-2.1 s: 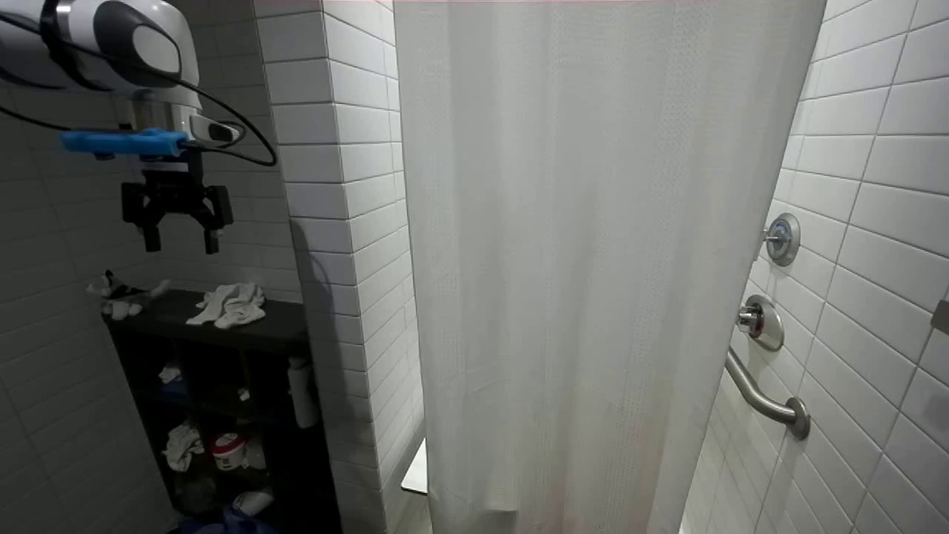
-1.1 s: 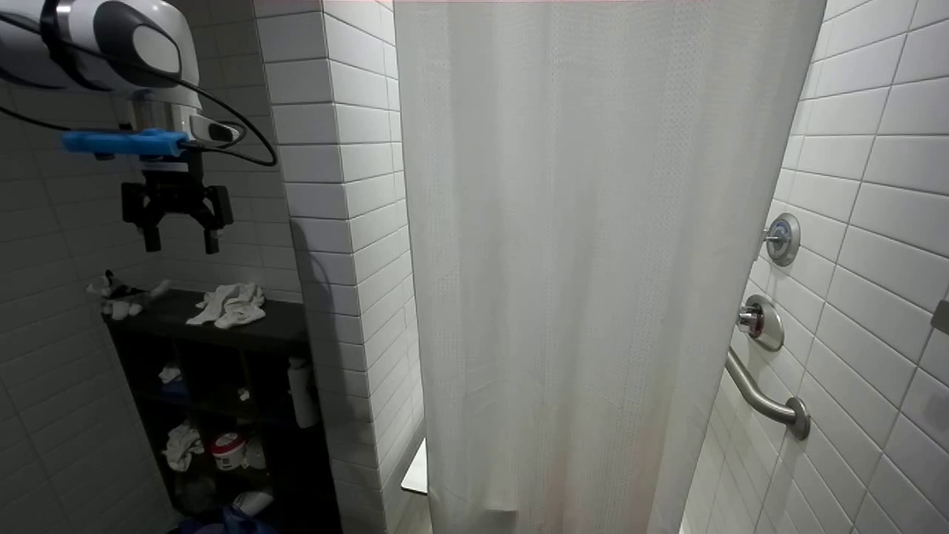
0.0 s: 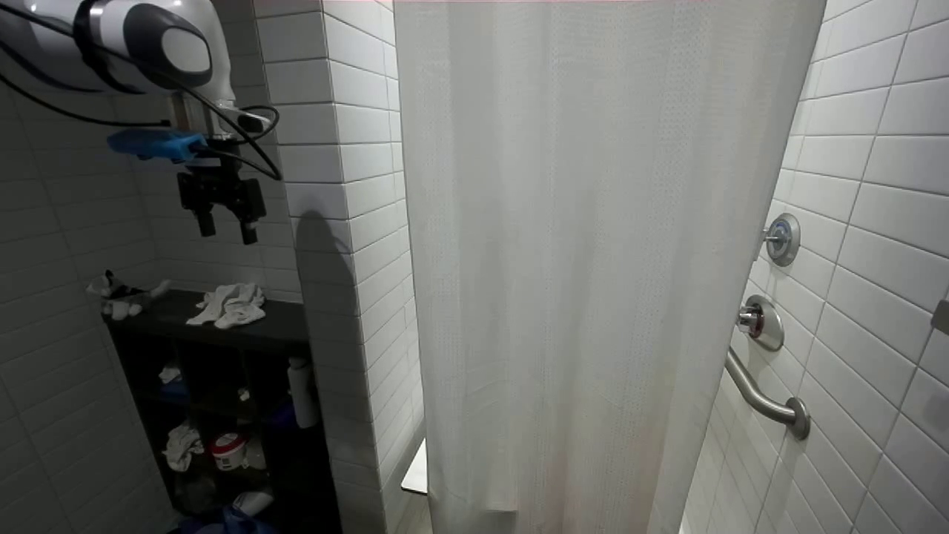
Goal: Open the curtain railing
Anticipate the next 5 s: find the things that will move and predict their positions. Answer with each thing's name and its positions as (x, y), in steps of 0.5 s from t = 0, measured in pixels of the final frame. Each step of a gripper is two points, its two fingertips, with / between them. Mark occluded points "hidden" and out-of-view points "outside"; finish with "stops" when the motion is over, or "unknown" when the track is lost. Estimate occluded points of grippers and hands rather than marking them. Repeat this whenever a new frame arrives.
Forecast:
gripper: (250, 245)/(211, 238) (279, 234)/(250, 222) (301, 214)/(281, 197) (338, 190)/(325, 173) (344, 169)/(334, 155) (355, 156)/(345, 144) (376, 146)/(364, 136) (400, 131)/(381, 131) (420, 113)/(396, 121) (402, 111)/(377, 120) (409, 104)/(381, 114)

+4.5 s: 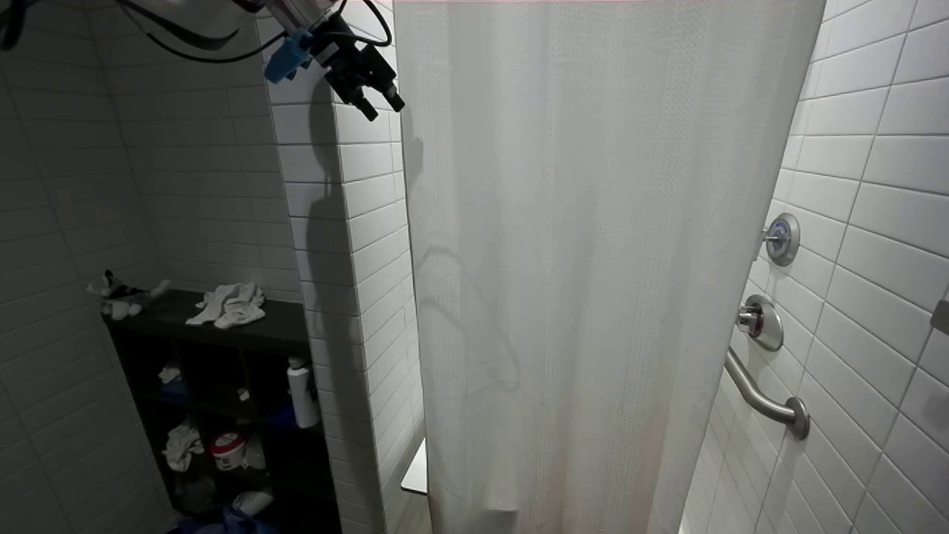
gripper: (402, 111)/(376, 120) (410, 103)/(382, 113) (418, 82)/(387, 94) (396, 56)/(363, 70) (392, 80)/(357, 90) (396, 92)/(362, 100) stops

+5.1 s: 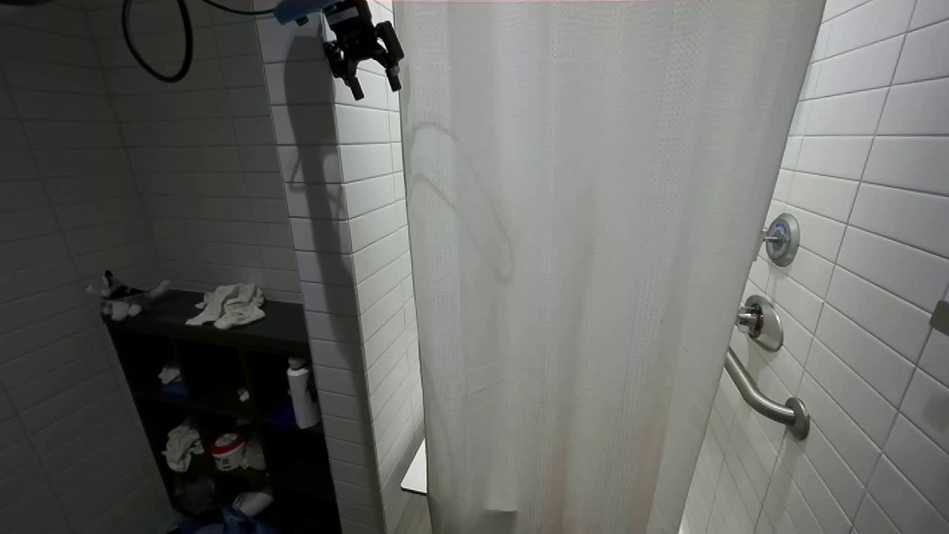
gripper: (396, 93)/(361, 100) (403, 96)/(368, 103) (428, 97)/(399, 102) (438, 103)/(430, 103) (439, 99)/(439, 99) (467, 91)/(466, 91) (488, 94)/(478, 93) (484, 77)/(455, 78) (467, 61)/(438, 60) (465, 55)/(438, 53) (468, 55)/(441, 53)

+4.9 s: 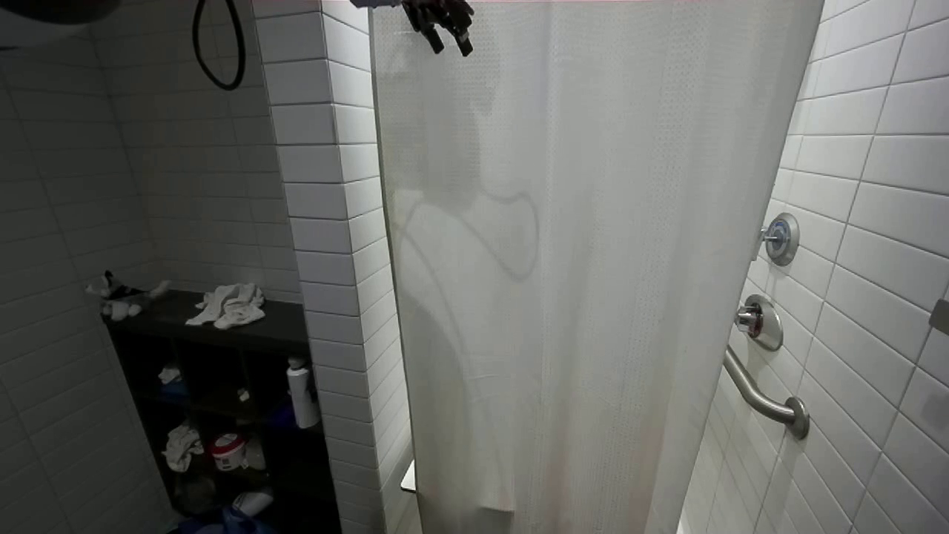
white shower curtain: (577, 246) (577, 246) (581, 246) (584, 247) (586, 248) (586, 248) (586, 248) (588, 249) (591, 251) stops
gripper: (468, 55)/(441, 52) (468, 50)/(442, 50) (462, 37)/(436, 43) (442, 29)/(415, 41) (432, 37)/(405, 48) (413, 49)/(385, 52) (415, 52)/(385, 52) (422, 55)/(390, 54) (443, 66)/(412, 66) (449, 75)/(436, 75) (448, 74)/(447, 74)

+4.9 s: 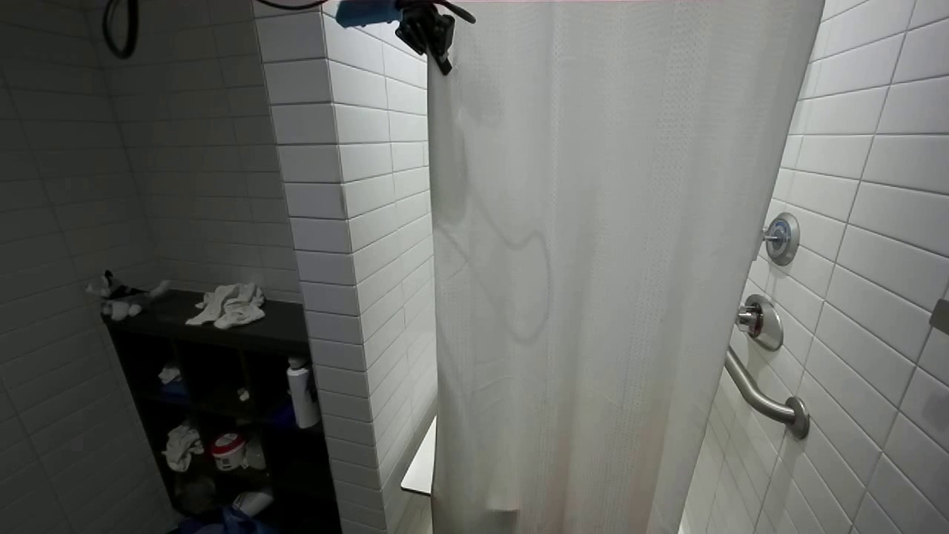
gripper: (447, 74)/(447, 74) (456, 72)/(455, 72) (471, 57)/(470, 58) (484, 54)/(483, 54) (481, 73)/(480, 73) (474, 73)/(473, 73) (471, 74)/(470, 74) (470, 72)/(469, 72) (468, 63)/(467, 64) (473, 43)/(457, 48) (480, 18)/(440, 33)

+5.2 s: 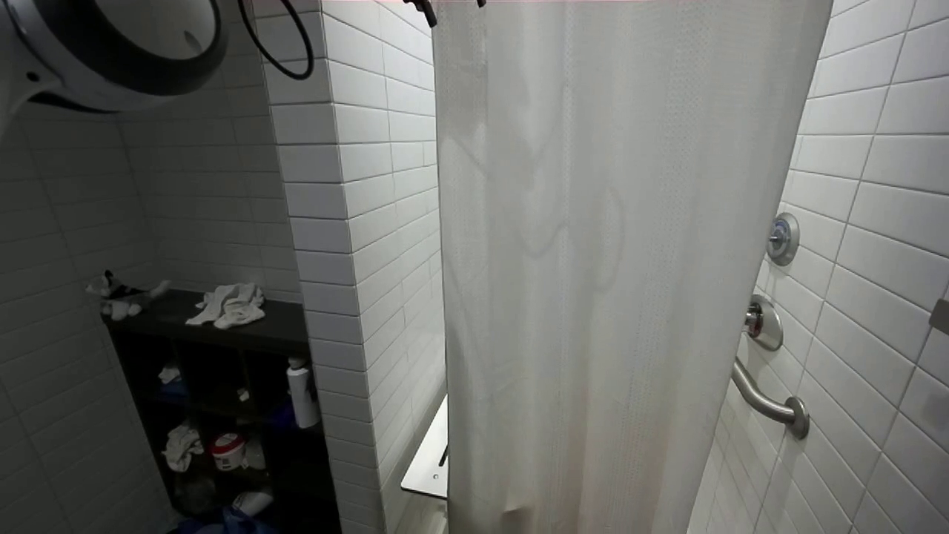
white shower curtain: (605, 251) (599, 251) (601, 251) (602, 251) (602, 251) (602, 251) (604, 251) (611, 254) (618, 257) stops
gripper: (481, 9)/(436, 28) (483, 7)/(436, 27) (483, 7)/(436, 28) (483, 7)/(436, 28) (483, 7)/(436, 28) (483, 9)/(437, 30) (491, 18)/(446, 38) (504, 44)/(465, 59) (510, 65)/(495, 70) (505, 67)/(503, 67) (520, 66)/(519, 66)

